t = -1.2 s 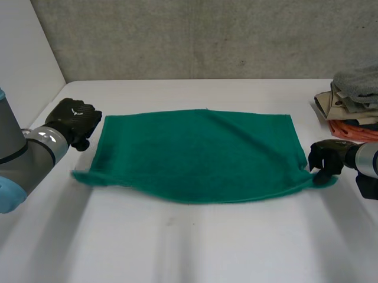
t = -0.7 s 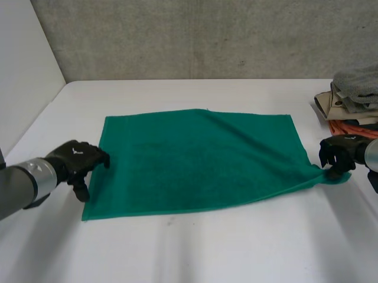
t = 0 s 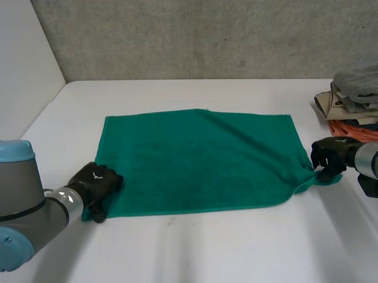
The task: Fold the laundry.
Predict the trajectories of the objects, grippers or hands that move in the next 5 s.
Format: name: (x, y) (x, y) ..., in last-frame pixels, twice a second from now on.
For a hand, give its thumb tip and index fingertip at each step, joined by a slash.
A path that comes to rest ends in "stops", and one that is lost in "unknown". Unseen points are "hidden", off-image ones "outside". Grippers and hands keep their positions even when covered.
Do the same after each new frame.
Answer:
green towel: (200, 163) (204, 156) (214, 182) (210, 162) (207, 152) (208, 151) (230, 155) (267, 164) (257, 165) (247, 165) (239, 166)
left robot hand: (100, 220)/(120, 185) (94, 192)/(109, 175) (78, 221)/(94, 203) (94, 152)/(105, 130) (110, 134)/(121, 96) (117, 135)/(130, 87) (117, 137)/(129, 89) (115, 132)/(128, 82) (129, 134)/(143, 82) (142, 136)/(158, 81) (153, 137)/(170, 81)
right robot hand: (322, 177)/(314, 167) (320, 179)/(312, 169) (370, 221)/(357, 210) (335, 157)/(321, 137) (315, 148)/(295, 114) (325, 168)/(307, 141) (340, 143)/(332, 131) (348, 120)/(339, 107) (318, 131)/(305, 112) (288, 142)/(270, 118) (264, 151)/(243, 123)

